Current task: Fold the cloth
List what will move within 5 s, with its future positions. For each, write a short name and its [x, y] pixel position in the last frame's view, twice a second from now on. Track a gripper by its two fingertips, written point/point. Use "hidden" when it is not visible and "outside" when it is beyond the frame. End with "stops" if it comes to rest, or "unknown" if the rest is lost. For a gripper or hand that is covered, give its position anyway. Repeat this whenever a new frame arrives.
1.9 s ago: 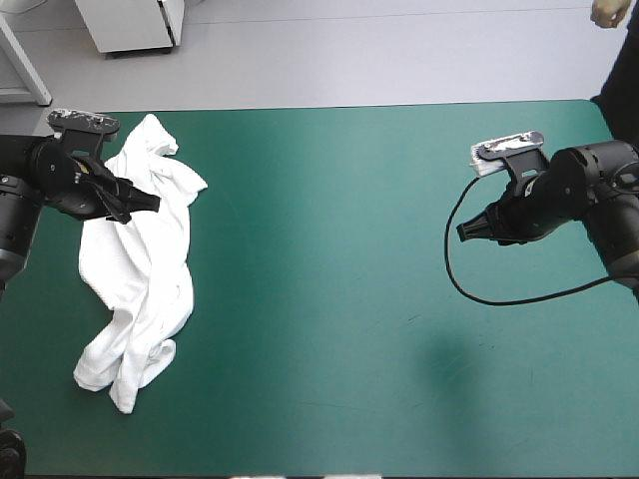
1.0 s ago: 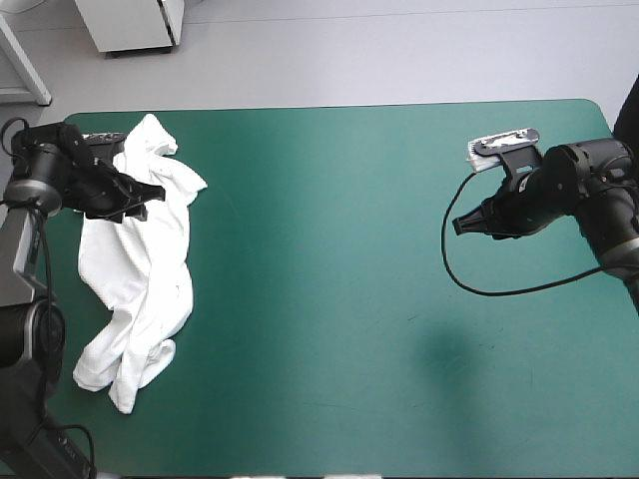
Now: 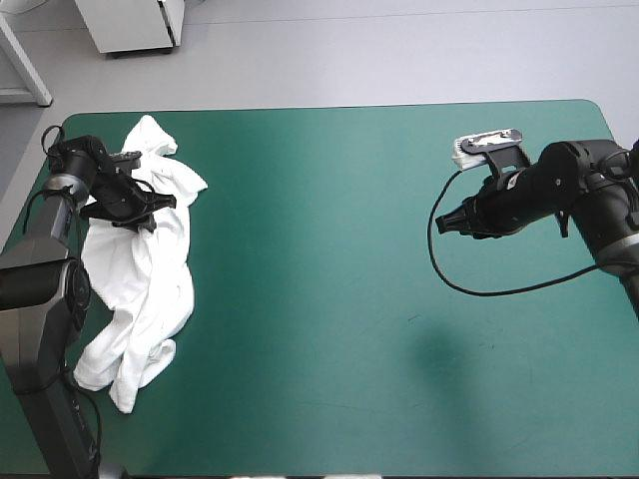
white T-shirt: [140, 266] [182, 283] [278, 281] [327, 277] stops
left gripper: [152, 232]/[142, 231] [239, 236]/[232, 234] [338, 268]/[331, 266] [378, 282]/[361, 273] [312, 265]/[281, 251] [244, 292]/[207, 277] [211, 342]/[176, 326] [202, 356]/[177, 344] [203, 344]/[191, 341] stops
right gripper: [463, 231]/[483, 237] [464, 233]/[484, 240] [485, 256]/[506, 264] [502, 277]/[523, 285] [488, 285]/[510, 292] [475, 286]/[497, 292] [472, 287]/[494, 293] [469, 288]/[491, 294] [465, 288]/[487, 294] [442, 281]/[461, 282] [415, 273]/[430, 268]

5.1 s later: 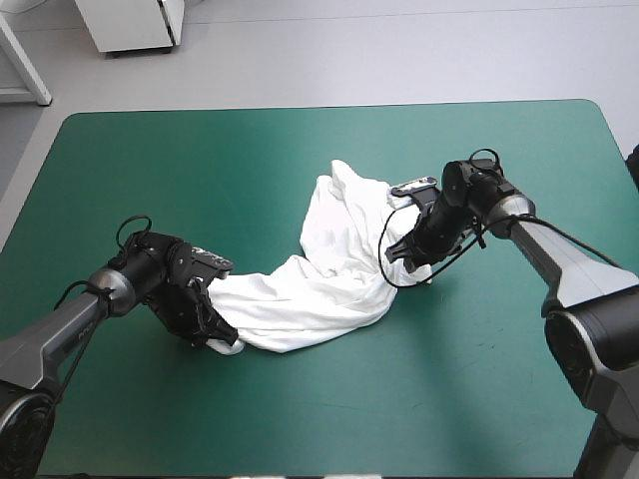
white T-shirt: [329, 274] [329, 258] [329, 241] [318, 213] [330, 255] [366, 279] [359, 277] [346, 290] [344, 299] stops
left gripper: [204, 345]/[195, 342] [178, 285]/[170, 282] [152, 224]/[146, 222] [71, 158]/[63, 154] outside [62, 145]/[52, 138] [117, 151]/[109, 145] [177, 155]/[172, 152] [204, 165]/[198, 162] [208, 178]/[198, 177] [204, 191]/[186, 192]
right gripper: [410, 271]/[425, 265] [445, 223]/[456, 221] [480, 175]/[487, 176] [538, 105]/[544, 103] outside [635, 95]/[637, 100] [533, 93]/[538, 97] [446, 105]/[452, 108] [429, 133]/[436, 135] [436, 173]/[448, 175] [451, 220]/[470, 220]

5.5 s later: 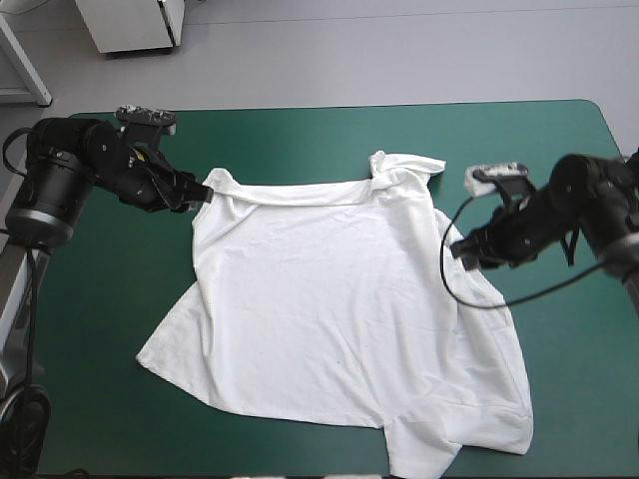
white T-shirt: [344, 305] [344, 305] [345, 305] [349, 305] [370, 284] [389, 270] stops
left gripper: [200, 205]/[174, 208] [196, 244]/[170, 247] [205, 246]/[178, 249] [210, 250]/[184, 252] [208, 252]/[181, 253] [207, 252]/[181, 253] [197, 242]/[169, 242] [186, 230]/[155, 227] [191, 228]/[162, 224] [206, 231]/[181, 227] [220, 234]/[199, 230]
right gripper: [466, 267]/[493, 267] [497, 407]/[521, 409] [503, 420]/[522, 421] [518, 414]/[528, 416] [567, 287]/[575, 291] [572, 216]/[579, 218] [538, 212]/[551, 213] [497, 220]/[518, 221] [458, 253]/[482, 252] [421, 300]/[445, 297] [386, 342]/[410, 339]

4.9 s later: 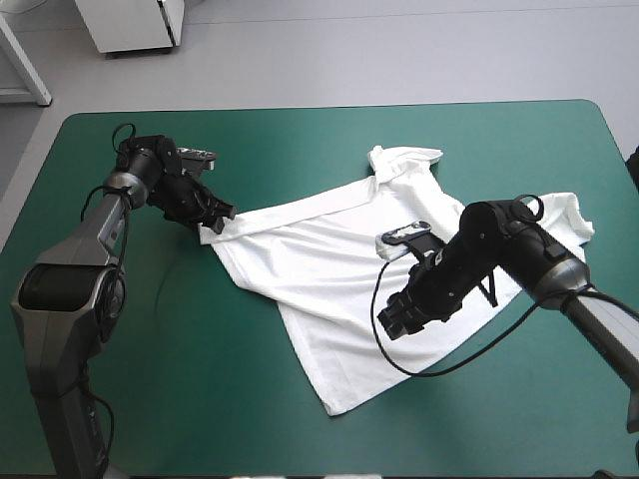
white T-shirt: [392, 267] [394, 268] [395, 268] [396, 268] [396, 268] [398, 261] [404, 241] [395, 200] [369, 172] [359, 195] [357, 219]
left gripper: [218, 234]/[196, 230] [230, 236]/[213, 233] [242, 239]/[231, 236] [255, 242]/[249, 238] [253, 237]/[247, 234] [247, 219]/[241, 217] [228, 185]/[222, 184] [183, 122]/[178, 118] [107, 42]/[102, 35] [33, 30]/[25, 20] [111, 31]/[105, 24]
right gripper: [391, 337]/[415, 332] [367, 361]/[392, 363] [342, 385]/[368, 393] [318, 409]/[344, 423] [325, 405]/[335, 410] [346, 367]/[353, 370] [410, 237]/[417, 241] [517, 126]/[525, 124] outside outside outside

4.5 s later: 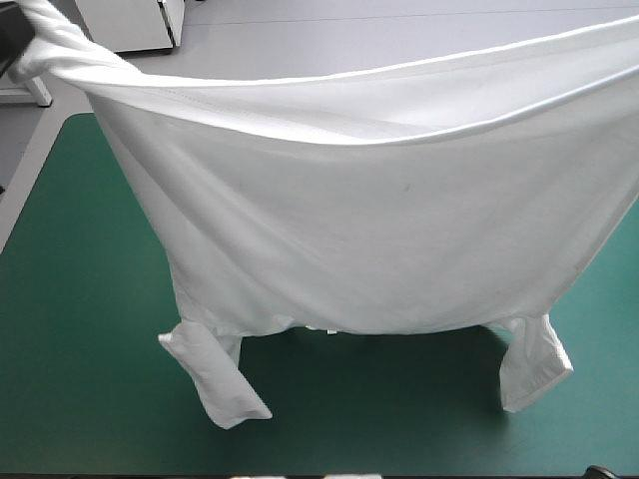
white T-shirt: [359, 195] [357, 218] [355, 242] [354, 261] [352, 278] stops
left gripper: [32, 30]/[24, 20] [110, 31]/[104, 24] [189, 32]/[183, 27] [230, 75]/[225, 72] [251, 126]/[244, 125] [237, 133]/[223, 134] [228, 133]/[210, 136] [220, 213]/[196, 213] [206, 349]/[177, 340] [211, 362]/[180, 350] [218, 363]/[191, 354]
right gripper: outside outside [471, 50]/[478, 48] [451, 97]/[458, 99] [443, 150]/[451, 152] [450, 156]/[467, 159] [455, 168]/[477, 171] [461, 231]/[486, 235] [472, 319]/[497, 327] [483, 334]/[508, 342] [487, 359]/[512, 367]

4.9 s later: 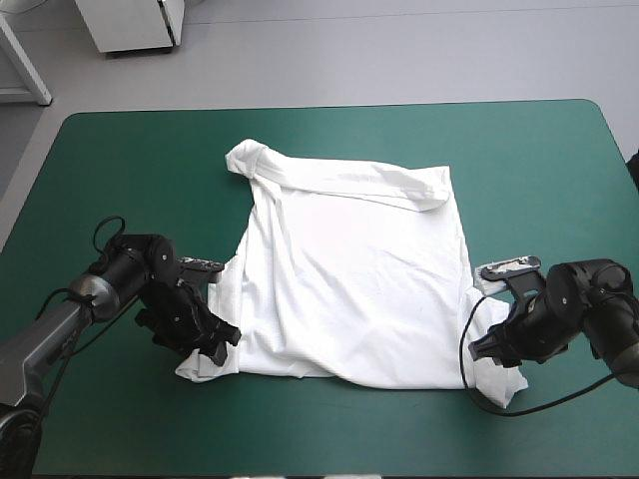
white T-shirt: [351, 279] [351, 279] [351, 279] [351, 279] [335, 236] [318, 193] [329, 209] [347, 240] [364, 270] [367, 281] [367, 281]
left gripper: [220, 364]/[188, 354] [210, 358]/[201, 355] [210, 358]/[202, 355] [214, 358]/[206, 355] [135, 225]/[128, 219] [57, 91]/[50, 83] [99, 85]/[92, 78] [168, 108]/[162, 103] [238, 131]/[232, 129] [260, 157]/[253, 155] [264, 153]/[245, 159]
right gripper: [487, 358]/[512, 366] [485, 362]/[509, 371] [493, 389]/[513, 394] [499, 391]/[507, 393] [557, 266]/[564, 265] [616, 141]/[622, 136] [585, 121]/[591, 117] [533, 124]/[539, 123] [481, 128]/[488, 130] [465, 169]/[472, 171] [454, 171]/[470, 175]

